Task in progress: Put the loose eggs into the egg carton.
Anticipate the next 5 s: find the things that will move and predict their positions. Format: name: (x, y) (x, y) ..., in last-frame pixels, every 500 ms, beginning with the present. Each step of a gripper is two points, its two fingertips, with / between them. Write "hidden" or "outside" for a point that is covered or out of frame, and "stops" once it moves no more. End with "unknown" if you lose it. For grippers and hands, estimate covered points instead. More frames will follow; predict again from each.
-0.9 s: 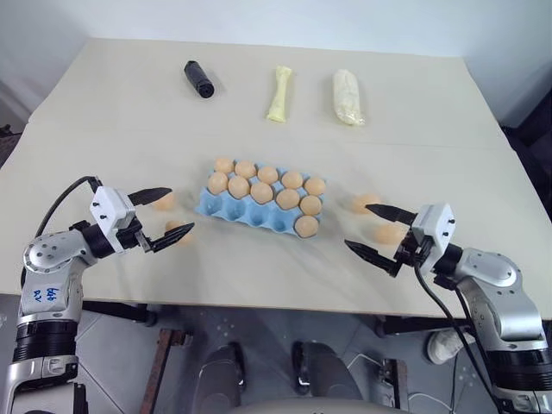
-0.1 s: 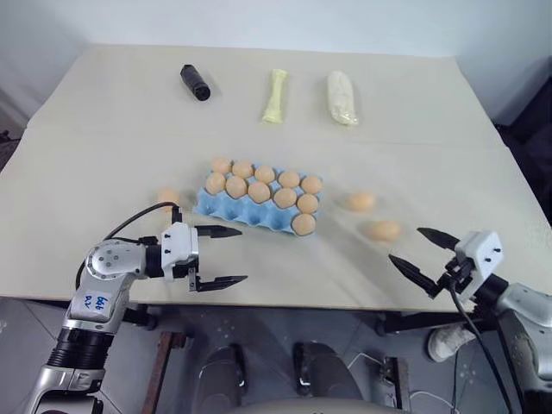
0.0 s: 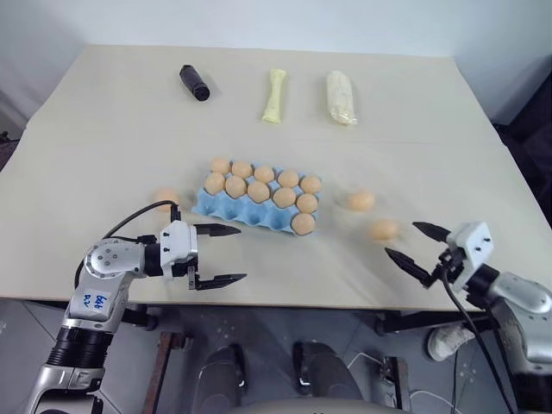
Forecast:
brown egg: (384, 230) (387, 233) (313, 206) (282, 213) (276, 217) (275, 217) (275, 217) (271, 218) stops
brown egg: (361, 202) (365, 204) (363, 201) (362, 201) (360, 200) (360, 199) (360, 199) (303, 195) (250, 205) (240, 213) (242, 213)
brown egg: hidden (179, 233) (177, 234) (176, 234) (175, 234) (174, 234) (173, 235) (168, 236) stops
brown egg: (167, 199) (170, 199) (166, 200) (166, 200) (165, 200) (163, 201) (163, 201) (158, 203) (153, 204) stops
left gripper: (241, 231)/(248, 274) (230, 229)/(238, 270) (210, 223)/(224, 261) (205, 220)/(222, 256) (214, 211)/(231, 248) (215, 210)/(232, 246) (207, 212)/(226, 247) (189, 211)/(211, 243) (175, 211)/(201, 241) (144, 212)/(173, 240) (137, 225)/(164, 251)
right gripper: (411, 223)/(385, 248) (379, 222)/(367, 236) (302, 194)/(291, 214) (282, 192)/(267, 224) (383, 212)/(357, 239) (401, 195)/(372, 218) (366, 187)/(348, 204) (290, 183)/(278, 201) (242, 184)/(229, 213) (306, 197)/(292, 234) (336, 210)/(325, 252)

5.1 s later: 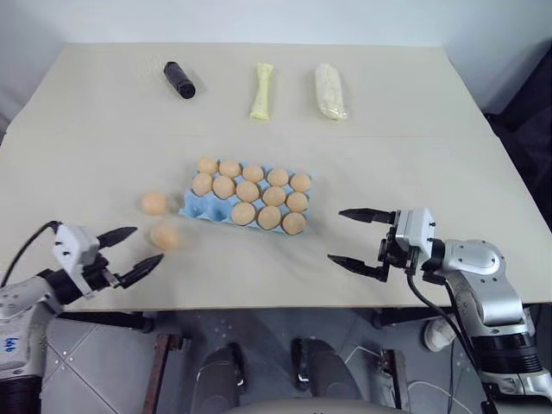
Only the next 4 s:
brown egg: (165, 236) (166, 241) (193, 220) (218, 206) stops
brown egg: (154, 204) (152, 204) hidden hidden hidden (160, 201) (157, 201) (164, 196) (179, 189)
left gripper: (138, 228)/(164, 254) (155, 230)/(185, 251) (184, 209)/(212, 230) (216, 187)/(235, 214) (171, 192)/(199, 212) (125, 197)/(162, 211) (137, 190)/(169, 200) (156, 186)/(182, 193) (173, 177)/(199, 189)
right gripper: (338, 212)/(327, 255) (332, 212)/(321, 255) (331, 207)/(317, 249) (328, 202)/(311, 243) (320, 201)/(305, 244) (313, 200)/(300, 245) stops

